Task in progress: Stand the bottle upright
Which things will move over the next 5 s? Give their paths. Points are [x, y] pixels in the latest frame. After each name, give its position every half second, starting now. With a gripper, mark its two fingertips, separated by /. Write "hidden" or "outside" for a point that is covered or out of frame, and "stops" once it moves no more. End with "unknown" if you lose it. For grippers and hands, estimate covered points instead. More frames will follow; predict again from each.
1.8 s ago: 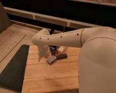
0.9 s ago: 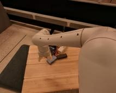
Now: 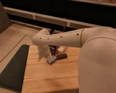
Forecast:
robot's right gripper: [40, 61]/[52, 60] [40, 61]/[52, 60] [45, 50]/[56, 51] [54, 43]/[64, 46] [57, 40]/[67, 43] [70, 33]/[78, 38] [71, 33]/[79, 38] [68, 37]/[75, 42] [65, 39]/[73, 41] [67, 38]/[75, 41] [67, 36]/[73, 41]

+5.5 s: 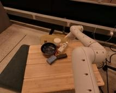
clear plastic bottle with white label: [63, 48] [63, 48] [63, 48] [63, 48] [62, 48] [62, 44] [65, 43] [68, 44] [67, 45] [66, 44] [64, 41]
robot's right gripper: [65, 39]/[72, 43] [61, 42]/[68, 45] [61, 42]/[68, 45] [62, 43]/[69, 46] [65, 44]/[66, 44] [65, 38]/[66, 38] [67, 35]/[67, 36] [68, 36]/[69, 36] [66, 37]/[67, 37] [66, 35]/[66, 35] [62, 34]/[62, 33]

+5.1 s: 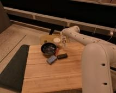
clear plastic bottle with white label: [64, 41] [62, 41] [62, 41] [63, 41] [64, 41] [65, 41] [67, 41] [64, 43] [62, 44] [62, 45] [62, 46]
robot's right gripper: [61, 33]/[62, 33] [60, 32]/[60, 32] [59, 33]/[60, 33] [60, 35]/[61, 35] [61, 34]/[62, 33] [62, 33]/[62, 33] [64, 33]/[65, 33] [62, 33]/[62, 33] [62, 36]/[63, 36] [61, 37]/[61, 37] [60, 38]/[60, 38]

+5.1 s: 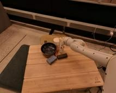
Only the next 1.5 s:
robot's right gripper: [60, 38]/[60, 38] [59, 39]/[61, 38] [58, 39]/[65, 36] [58, 39]/[66, 35]

